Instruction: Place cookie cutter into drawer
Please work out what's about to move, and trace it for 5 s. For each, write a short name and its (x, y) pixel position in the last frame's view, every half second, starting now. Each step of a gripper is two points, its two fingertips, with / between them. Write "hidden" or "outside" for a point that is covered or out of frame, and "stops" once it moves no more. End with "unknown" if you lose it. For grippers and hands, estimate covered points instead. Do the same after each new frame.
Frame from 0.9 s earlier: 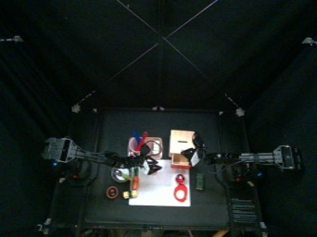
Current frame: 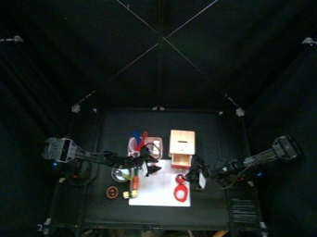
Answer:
small red cookie cutter: (180, 179) (180, 179) (180, 179) (180, 179) (180, 172) (179, 164) (179, 159) (179, 159) (181, 158) stops
robot's right gripper: (186, 182)/(186, 177) (185, 184)/(188, 174) (181, 186)/(185, 176) (179, 183)/(181, 177) (177, 179)/(179, 173) (178, 167)/(180, 161) (180, 161)/(182, 156) (180, 160)/(183, 156) (181, 159)/(183, 155) stops

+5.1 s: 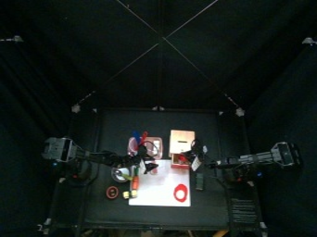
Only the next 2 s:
robot's right gripper: (182, 158)/(185, 154) (182, 160)/(185, 155) (182, 159)/(185, 155) (182, 162)/(184, 157) (182, 166)/(185, 160)

